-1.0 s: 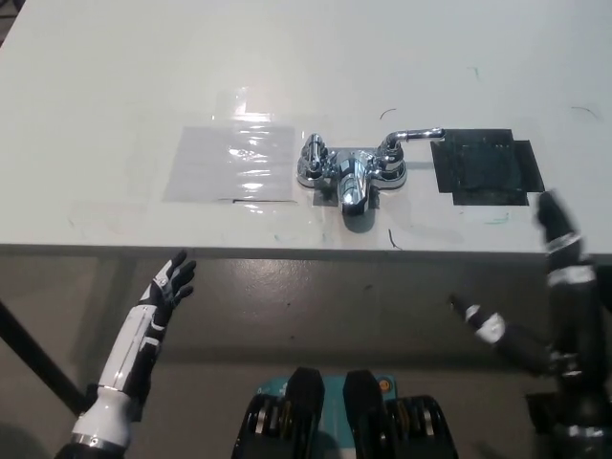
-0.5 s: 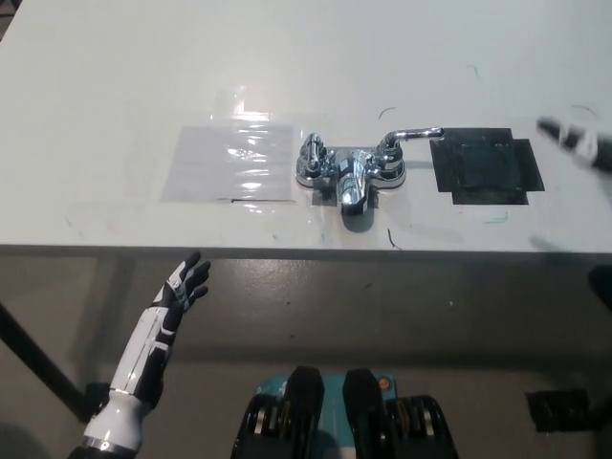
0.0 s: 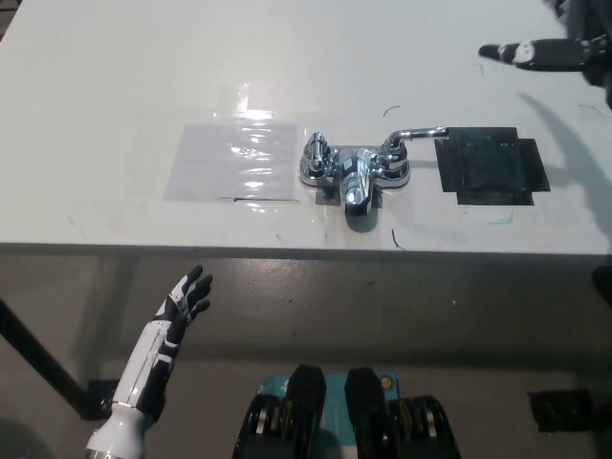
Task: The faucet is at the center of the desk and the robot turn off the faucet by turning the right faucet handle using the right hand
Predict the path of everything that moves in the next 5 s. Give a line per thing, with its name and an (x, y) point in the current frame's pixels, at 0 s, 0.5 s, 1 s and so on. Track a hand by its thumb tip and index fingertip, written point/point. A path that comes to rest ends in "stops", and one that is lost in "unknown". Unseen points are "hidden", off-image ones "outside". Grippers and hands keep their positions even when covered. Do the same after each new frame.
chrome faucet lever handle: (409, 142) (409, 142) (406, 142) (406, 142) (406, 142) (406, 142) (398, 143) (389, 146) (382, 148) stops
left robot hand: (183, 318)/(200, 266) (191, 317)/(203, 267) (207, 319)/(209, 267) (211, 317)/(213, 265) (215, 318)/(216, 265) (215, 318)/(215, 265) (214, 317)/(214, 263) (213, 312)/(214, 260) stops
right robot hand: (479, 52)/(524, 0) (426, 90)/(441, 0) (419, 122)/(429, 38) (414, 127)/(425, 46) (383, 148)/(392, 71) (383, 155)/(392, 80) (376, 163)/(379, 88) (367, 174)/(363, 101) (357, 172)/(365, 98) (337, 164)/(373, 96) (322, 157)/(384, 96)

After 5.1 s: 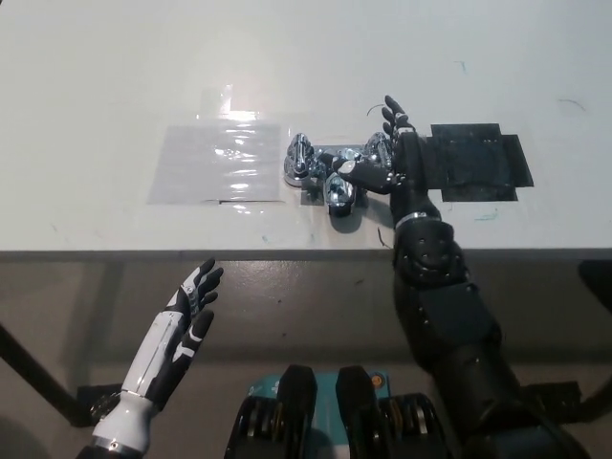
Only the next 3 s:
chrome faucet lever handle: (380, 150) (378, 150) (394, 151) (389, 152) (382, 153) (390, 154) (390, 154)
left robot hand: (210, 311)/(213, 259) (209, 308)/(212, 256) (201, 297)/(206, 243) (202, 299)/(206, 246) (198, 304)/(204, 251) (175, 310)/(191, 258) (171, 310)/(187, 258)
right robot hand: (319, 156)/(386, 96) (312, 149)/(391, 90) (330, 39)/(444, 0) (477, 64)/(610, 24) (479, 299)/(588, 192) (456, 355)/(536, 264) (435, 364)/(503, 273)

